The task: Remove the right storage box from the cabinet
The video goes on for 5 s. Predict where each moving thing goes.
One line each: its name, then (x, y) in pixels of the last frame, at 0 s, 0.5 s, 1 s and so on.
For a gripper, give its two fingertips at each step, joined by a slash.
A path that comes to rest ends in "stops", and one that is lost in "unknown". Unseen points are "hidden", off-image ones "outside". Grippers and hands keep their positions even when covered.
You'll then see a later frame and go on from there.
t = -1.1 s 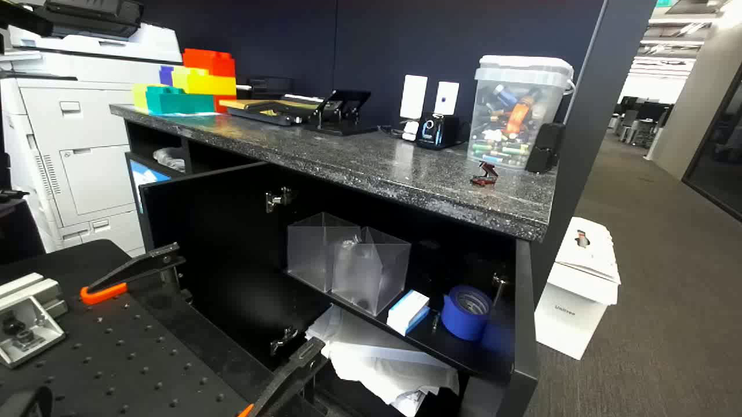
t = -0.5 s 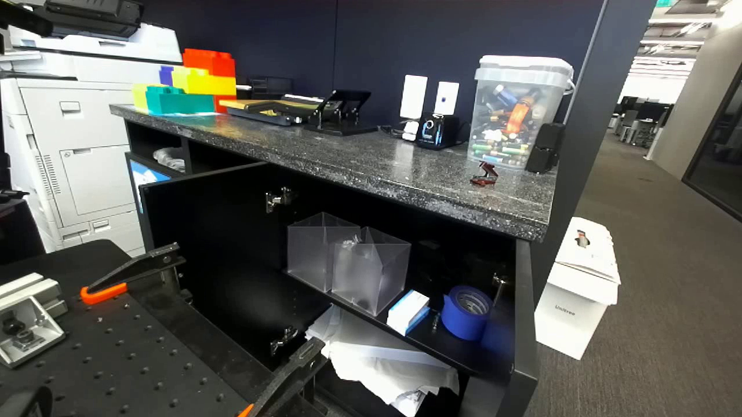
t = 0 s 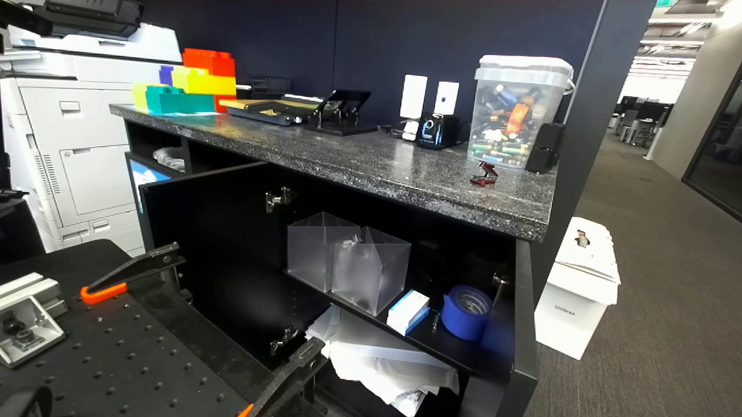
gripper: outside (315, 128)/(278, 121) (309, 231)/(290, 213) (344, 265)/(330, 246) (335, 293)/(328, 273) (345, 290)/(340, 267) (371, 286)/(367, 260) (379, 282)/(375, 256) (371, 278)/(367, 256) (379, 273)/(377, 265) (382, 273)/(382, 270)

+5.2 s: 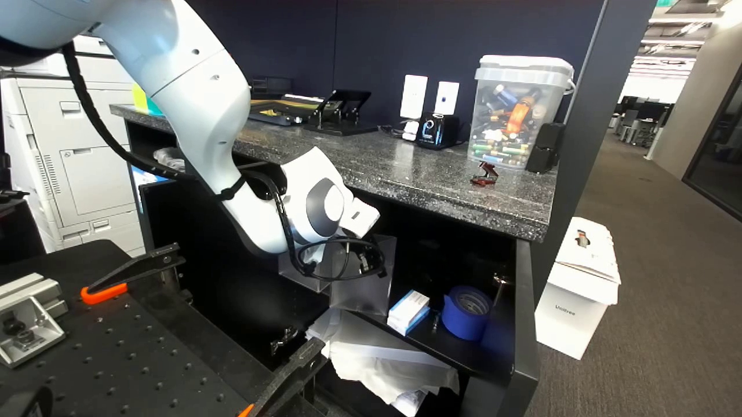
translucent plastic storage box: (362, 273) (345, 290) (318, 294) (288, 279) (264, 236) (249, 174) (258, 124) (292, 82) (336, 47) (347, 69) (350, 103)
gripper: (382, 274)/(382, 271) (362, 293)/(362, 289) (341, 311)/(342, 307) (308, 295)/(309, 291) (282, 247)/(283, 242) (274, 177)/(275, 172) (276, 121)/(277, 116) (313, 72)/(314, 69) (362, 15)/(363, 13) (379, 17)/(381, 16) (370, 90)/(371, 88)

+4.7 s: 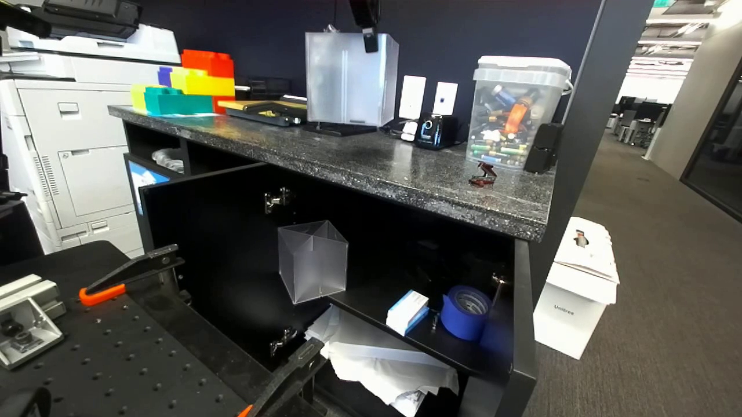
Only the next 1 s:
translucent plastic storage box: (351, 79) (349, 121) (354, 119)
gripper: (374, 52)/(375, 50) (370, 107)/(371, 105) (365, 85)/(367, 79)

